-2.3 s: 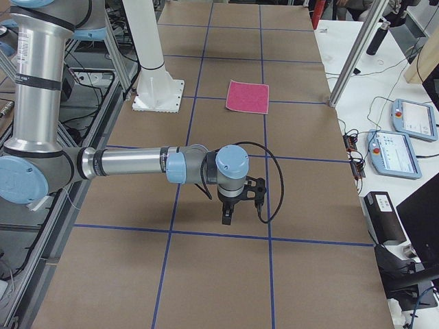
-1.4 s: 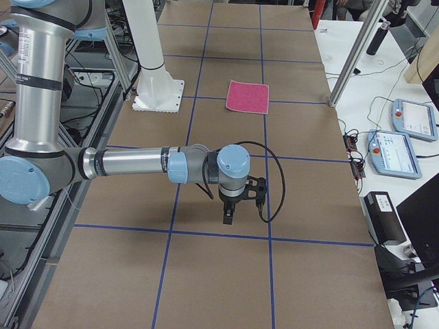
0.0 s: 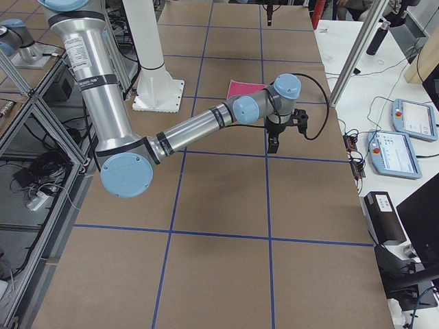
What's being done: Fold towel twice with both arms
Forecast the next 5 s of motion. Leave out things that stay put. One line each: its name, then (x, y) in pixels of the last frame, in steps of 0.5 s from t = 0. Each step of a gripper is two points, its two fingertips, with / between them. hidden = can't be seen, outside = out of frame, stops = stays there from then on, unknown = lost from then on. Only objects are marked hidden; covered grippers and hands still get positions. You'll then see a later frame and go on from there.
robot's left gripper: (269, 18)/(269, 24) (260, 47)/(263, 52) (248, 60)/(254, 64) (239, 70)/(245, 74) (236, 74)/(241, 78) (234, 77)/(238, 81) (233, 80)/(236, 83) stops
robot's right gripper: (269, 133)/(270, 151) (268, 121)/(267, 139) (258, 103)/(254, 120) (245, 96)/(240, 112) (237, 94)/(233, 109) (235, 95)/(231, 109) (234, 94)/(230, 109) (233, 94)/(229, 109) (229, 95)/(225, 109) (228, 96)/(224, 110) (228, 98)/(225, 110)

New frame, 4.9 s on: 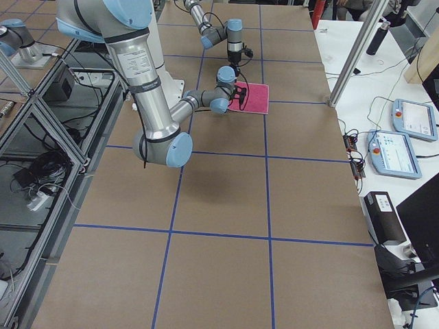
pink and grey towel: (248, 97) (248, 97) (248, 97) (250, 97) (254, 97) (256, 97) stops
robot's left gripper: (234, 81)/(234, 81) (234, 81)/(234, 81) (234, 81)/(234, 81) (236, 80)/(236, 80) (248, 75)/(248, 75) (253, 78)/(253, 78) (255, 78)/(255, 78) (257, 78)/(257, 78) (258, 80)/(258, 80) stops
robot's right gripper: (228, 98)/(225, 110) (227, 103)/(226, 107) (227, 105)/(226, 107) (230, 101)/(230, 101) (237, 97)/(237, 97) (251, 96)/(251, 96) (258, 101)/(258, 101) (260, 103)/(260, 103) stops

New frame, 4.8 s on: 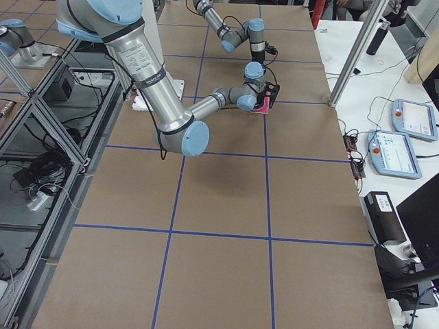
robot's left gripper: (260, 81)/(260, 81) (260, 81)/(260, 81) (259, 78)/(264, 81) (260, 75)/(267, 79) (257, 78)/(264, 82) (255, 81)/(263, 85) (258, 83)/(265, 87) (262, 86)/(270, 89) (267, 85)/(275, 88) (280, 75)/(290, 77) (285, 70)/(295, 71)
robot's right gripper: (262, 103)/(262, 103) (263, 103)/(262, 103) (265, 98)/(261, 108) (269, 94)/(263, 108) (275, 97)/(269, 112) (278, 101)/(272, 116) (280, 103)/(274, 117) (282, 105)/(276, 120) (283, 107)/(277, 122) (283, 101)/(277, 117) (270, 95)/(265, 110)

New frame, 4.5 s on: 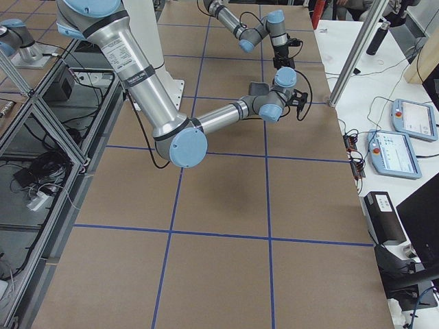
pink and grey towel: (259, 97) (259, 97) (259, 97) (259, 97) (259, 97) (259, 97) (252, 96) (243, 94) (235, 93) (232, 92) (230, 91)
robot's right gripper: (283, 101)/(277, 117) (270, 95)/(265, 110) (257, 95)/(252, 108) (252, 99)/(247, 111) (253, 102)/(249, 112) (253, 107)/(252, 108) (252, 104)/(252, 104) (236, 95)/(236, 95) (219, 85)/(219, 85) (215, 77)/(215, 78) (220, 68)/(217, 76)

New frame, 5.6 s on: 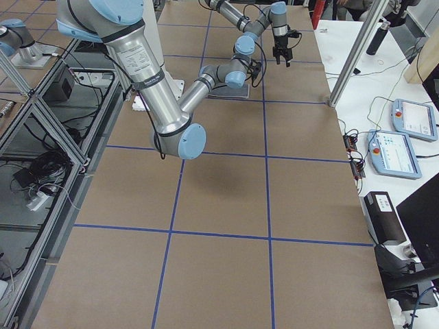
pink and grey towel: (228, 90) (228, 90) (228, 90) (228, 90) (228, 90) (228, 90) (229, 90) (231, 90) (236, 89) (241, 87) (244, 86)
robot's left gripper: (279, 63)/(288, 66) (260, 59)/(268, 60) (233, 64)/(241, 65) (216, 75)/(222, 78) (209, 79)/(214, 82) (210, 82)/(213, 83) (211, 83)/(211, 83) (216, 85)/(216, 85) (237, 82)/(237, 82) (247, 76)/(247, 76) (249, 75)/(249, 75)
robot's right gripper: (238, 69)/(232, 83) (256, 87)/(252, 103) (265, 95)/(262, 111) (267, 97)/(264, 112) (268, 96)/(264, 112) (267, 97)/(264, 112) (267, 98)/(263, 113) (267, 100)/(263, 115) stops

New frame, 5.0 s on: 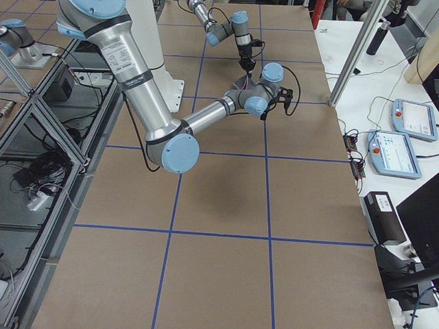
pink and grey towel: (244, 86) (247, 86) (252, 85) (254, 85) stops
robot's left gripper: (249, 76)/(250, 76) (255, 81)/(255, 81) (260, 80)/(260, 80) (264, 79)/(264, 79) (263, 75)/(272, 76) (264, 75)/(275, 76) (267, 80)/(278, 82) (271, 77)/(283, 78) (284, 57)/(295, 59) (288, 25)/(294, 29) (280, 3)/(282, 10)
robot's right gripper: (267, 102)/(263, 117) (267, 103)/(264, 118) (267, 103)/(263, 119) (266, 105)/(263, 120) (266, 106)/(262, 121) (266, 106)/(262, 121) (267, 107)/(263, 122) (267, 106)/(263, 121) (276, 108)/(273, 124) (289, 134)/(291, 150) (290, 158)/(294, 176)

